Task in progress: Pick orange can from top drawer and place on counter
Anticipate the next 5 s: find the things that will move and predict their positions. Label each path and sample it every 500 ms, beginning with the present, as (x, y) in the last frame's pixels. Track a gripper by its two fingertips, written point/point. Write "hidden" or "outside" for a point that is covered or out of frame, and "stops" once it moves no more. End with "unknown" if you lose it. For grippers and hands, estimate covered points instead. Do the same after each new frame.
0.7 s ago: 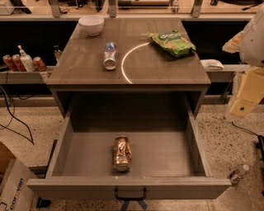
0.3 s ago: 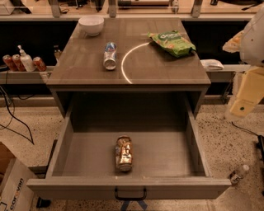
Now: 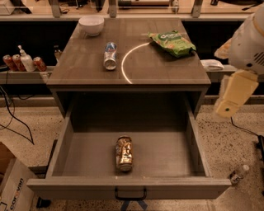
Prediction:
robot gripper with yellow fingers: (218, 118)/(215, 55) (190, 124)/(200, 69) (172, 127)/(190, 79) (160, 129)/(181, 85) (153, 130)/(177, 90) (136, 138)/(162, 106) (124, 143)/(156, 118) (116, 147)/(154, 129) (110, 151)/(151, 138) (107, 154)/(147, 144) (107, 155)/(144, 147)

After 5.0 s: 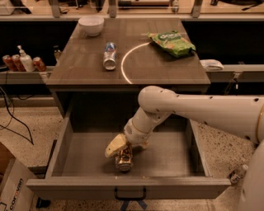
orange can: (124, 153) (123, 154) (126, 143) (131, 127) (135, 111) (144, 89) (152, 68) (154, 63) (153, 64) (153, 63) (155, 61)
robot gripper with yellow fingers: (107, 155)/(144, 147) (115, 156)/(136, 150) (120, 145)/(135, 140) (125, 129)/(137, 123) (129, 113)/(139, 106) (138, 92)/(148, 84) (146, 70)/(157, 63) (148, 66)/(158, 60) (147, 66)/(158, 60) (147, 66)/(158, 60) (147, 67)/(160, 58)

